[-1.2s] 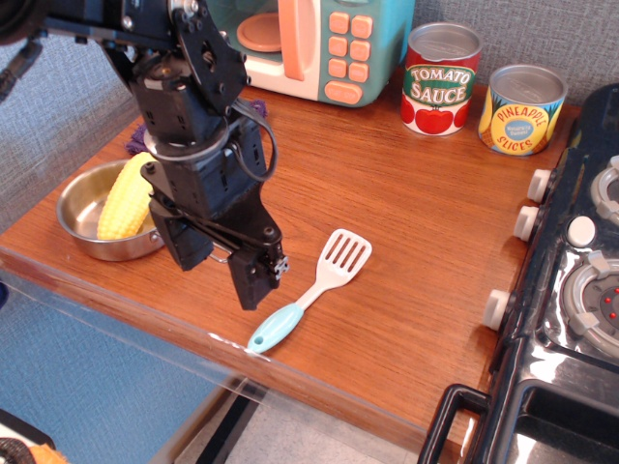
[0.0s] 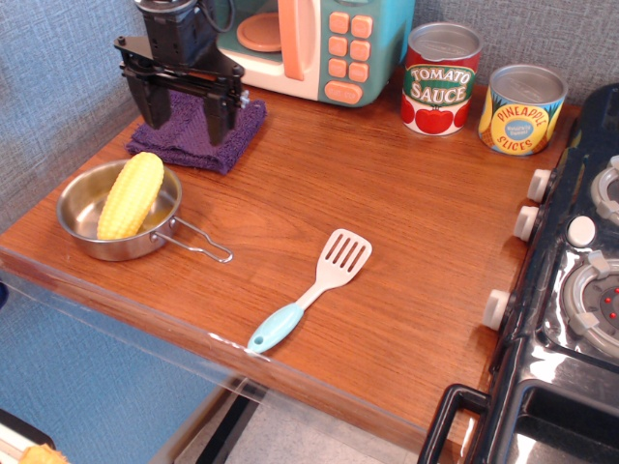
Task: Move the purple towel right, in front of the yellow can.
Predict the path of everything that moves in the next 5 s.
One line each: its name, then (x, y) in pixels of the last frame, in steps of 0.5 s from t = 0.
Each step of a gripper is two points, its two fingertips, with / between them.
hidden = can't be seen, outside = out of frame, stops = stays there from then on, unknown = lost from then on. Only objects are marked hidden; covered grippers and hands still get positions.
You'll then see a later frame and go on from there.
purple towel: (198, 130) (198, 130) (198, 130) (209, 133) (264, 145) (319, 156) (373, 170) (426, 184) (458, 192) stops
black robot gripper: (157, 126)/(219, 143) (142, 109)/(198, 121) (163, 115)/(214, 127) (190, 124)/(240, 137) (245, 135)/(296, 149) (300, 146)/(353, 161) (353, 153)/(412, 169) (406, 159)/(471, 176) (444, 141)/(516, 161) (395, 132)/(466, 155) (301, 152)/(366, 176)

